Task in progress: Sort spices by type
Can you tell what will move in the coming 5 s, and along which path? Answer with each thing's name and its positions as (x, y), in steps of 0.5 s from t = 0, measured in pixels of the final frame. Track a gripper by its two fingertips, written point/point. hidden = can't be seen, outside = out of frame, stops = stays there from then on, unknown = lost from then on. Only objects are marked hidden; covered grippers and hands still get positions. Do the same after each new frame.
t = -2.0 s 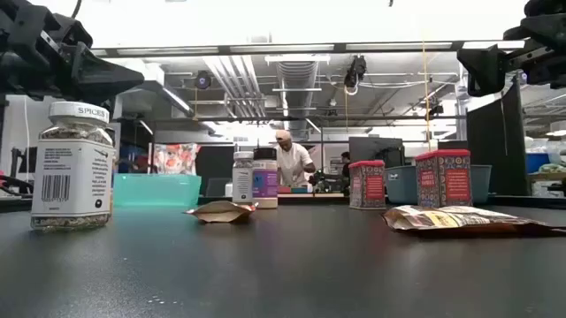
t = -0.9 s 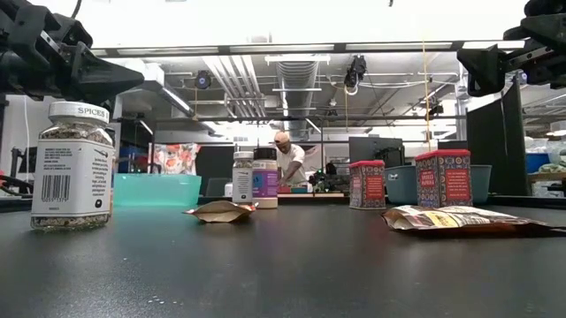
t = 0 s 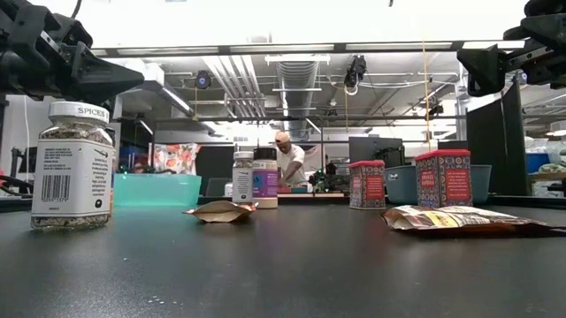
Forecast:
left gripper: (144, 78)/(140, 80) (144, 78)/(140, 80) (144, 78)/(140, 80) (144, 78)/(140, 80) (144, 78)/(140, 80) (143, 54)/(139, 57) (133, 19)/(130, 24) (139, 25)/(137, 28) (161, 42)/(157, 45) (197, 61)/(193, 66) (204, 53)/(200, 57)
right gripper: (457, 54)/(504, 35) (457, 54)/(504, 35) (457, 54)/(504, 35) (457, 54)/(504, 35) (457, 54)/(504, 35) (457, 53)/(502, 41) (431, 40)/(468, 7) (404, 71)/(399, 36) (400, 78)/(383, 53) (380, 78)/(360, 53) (365, 107)/(338, 87)

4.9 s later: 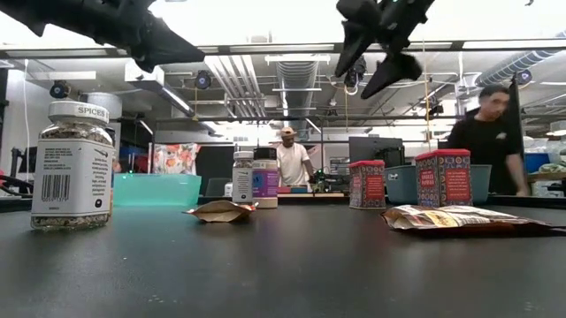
red patterned paprika tin: (367, 185) (367, 185) (367, 185) (369, 185) (359, 161) (355, 138) (386, 145) (417, 152) (419, 172) (419, 177) hidden
right gripper: (363, 97)/(337, 75) (373, 145)/(343, 133) (384, 163)/(351, 160) (387, 177)/(358, 181) (376, 155)/(350, 159) (370, 131)/(347, 136) (398, 138)/(379, 143) (426, 146)/(411, 151) (423, 166)/(405, 170) (425, 172)/(401, 175) (420, 169)/(396, 170)

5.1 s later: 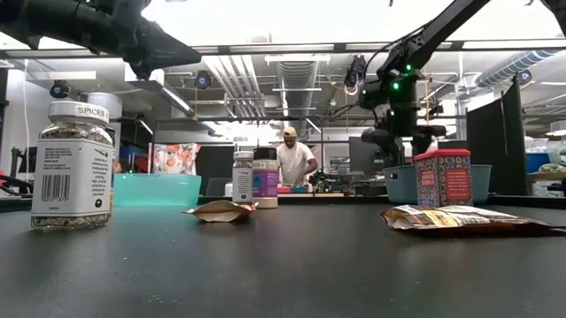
orange spice bottle with black cap: (96, 171) (96, 171) (96, 171) (96, 171) (96, 171) (96, 171) (96, 171) (99, 170) (106, 165) (115, 151) hidden
left gripper: (203, 57)/(200, 60) (203, 57)/(200, 60) (198, 52)/(195, 55) (162, 64)/(160, 65) (111, 72)/(117, 68) (103, 107)/(116, 101) (96, 133)/(114, 125) (85, 145)/(106, 138) (91, 144)/(111, 137) (103, 132)/(123, 124) outside
right gripper: (419, 168)/(394, 169) (404, 117)/(384, 117) (383, 59)/(373, 49) (392, 61)/(386, 50) (399, 84)/(394, 77) (397, 82)/(392, 75) (395, 81)/(390, 74) (395, 82)/(390, 75) (395, 83)/(390, 76) (396, 85)/(391, 77) (398, 86)/(394, 79)

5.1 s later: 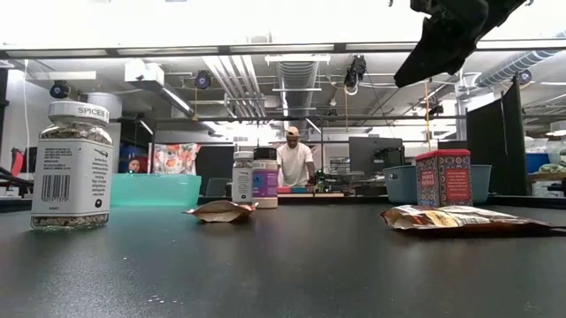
right gripper: (399, 87)/(394, 79) (397, 72)/(395, 62) (395, 66)/(394, 53) (390, 82)/(387, 69) stops

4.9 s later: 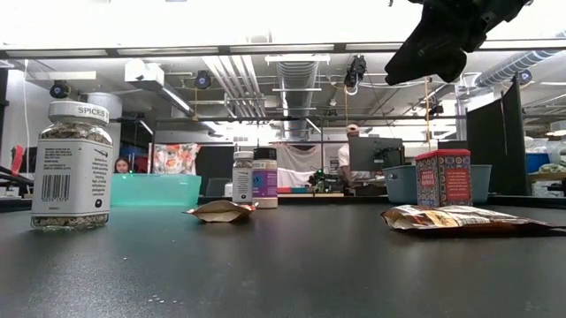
small brown spice pouch: (221, 211) (221, 211) (221, 211) (221, 211) (221, 211) (222, 211) (224, 211) (231, 162) (241, 100) (250, 39) (252, 30)
left gripper: outside outside outside (97, 23)/(100, 18) (141, 55)/(145, 50) (147, 51)/(151, 46) (153, 48)/(157, 42) (170, 40)/(174, 35) (189, 32)/(194, 27) (208, 25)/(214, 18) (231, 35)/(232, 28)
right gripper: (389, 83)/(385, 70) (389, 84)/(385, 69) (365, 46)/(363, 30) (330, 65)/(324, 54) (291, 103)/(284, 97) (258, 153)/(250, 151) (224, 202)/(216, 206) (231, 159)/(224, 160) (248, 92)/(243, 89) (265, 26)/(262, 19) (268, 16)/(265, 8)

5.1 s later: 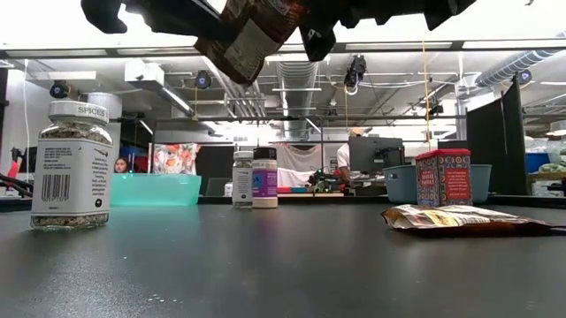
small brown spice pouch: (252, 31) (241, 17) (207, 59) (171, 109) (162, 137) (166, 148) (170, 158) (160, 176) (151, 193) (147, 201) (147, 201)
left gripper: (236, 38)/(235, 31) (226, 23)/(226, 18) (197, 62)/(199, 57) (161, 107)/(166, 103) (152, 131)/(157, 129) (155, 141)/(160, 138) (158, 151)/(164, 148) (169, 130)/(174, 127) (179, 109)/(183, 106) (183, 64)/(187, 61) (177, 26)/(180, 23)
right gripper: (268, 17)/(265, 9) (266, 10)/(265, 0) (287, 35)/(284, 9) (292, 51)/(289, 25) (292, 55)/(289, 31) (294, 59)/(290, 34) (295, 63)/(292, 37) (297, 65)/(293, 40) (298, 68)/(294, 42) (304, 76)/(299, 52) (314, 90)/(309, 68)

